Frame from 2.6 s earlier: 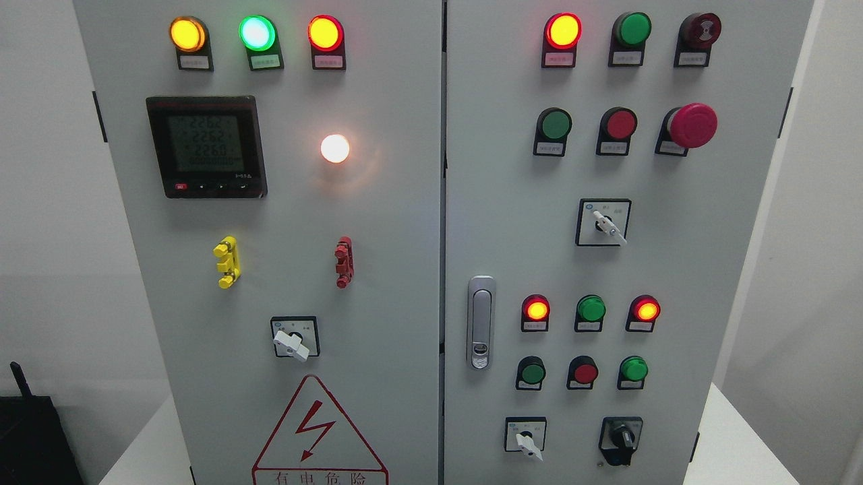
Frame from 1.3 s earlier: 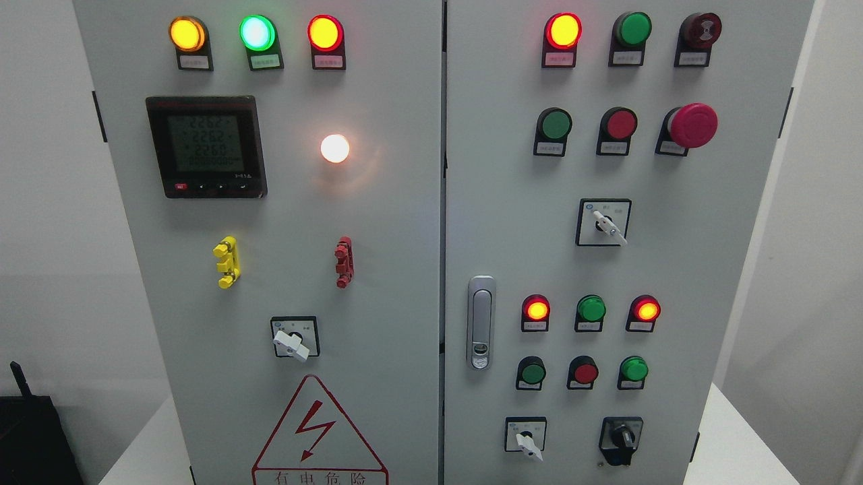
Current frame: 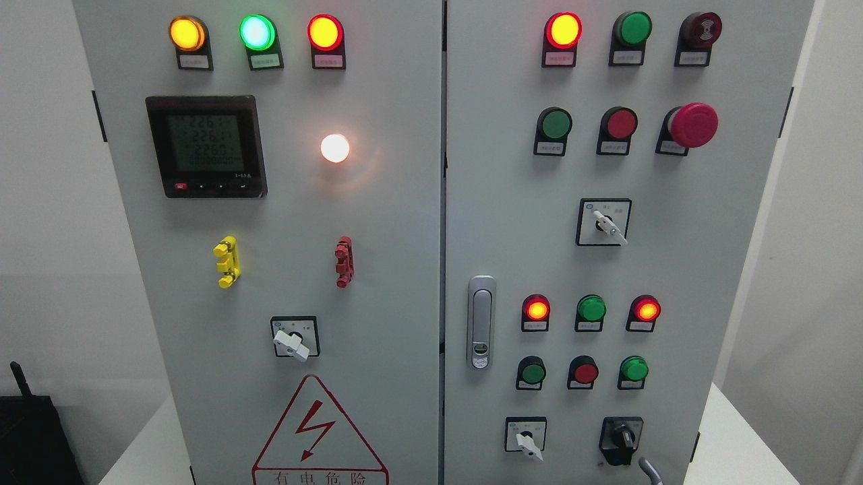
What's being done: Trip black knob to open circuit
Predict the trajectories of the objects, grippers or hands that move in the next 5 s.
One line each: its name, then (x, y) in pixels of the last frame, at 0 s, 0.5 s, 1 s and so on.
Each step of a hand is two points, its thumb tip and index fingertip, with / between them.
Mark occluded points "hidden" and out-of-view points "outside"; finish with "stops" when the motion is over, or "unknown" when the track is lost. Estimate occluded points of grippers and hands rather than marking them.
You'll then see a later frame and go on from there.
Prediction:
robot hand: (653, 484)/(642, 461) (646, 484)/(635, 461) (640, 484)/(629, 460) (638, 484)/(627, 459) (634, 484)/(624, 458) (632, 484)/(621, 458) stops

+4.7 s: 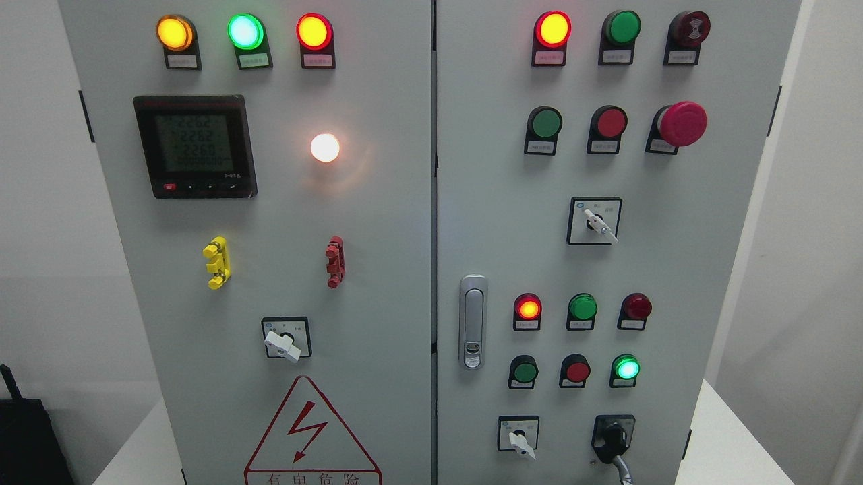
robot hand: (626, 484)/(616, 458) (626, 484)/(616, 458) (628, 484)/(618, 458) (631, 484)/(620, 458) (636, 484)/(625, 456) (641, 484)/(630, 456) (647, 484)/(634, 457) (651, 484)/(641, 467) outside outside outside

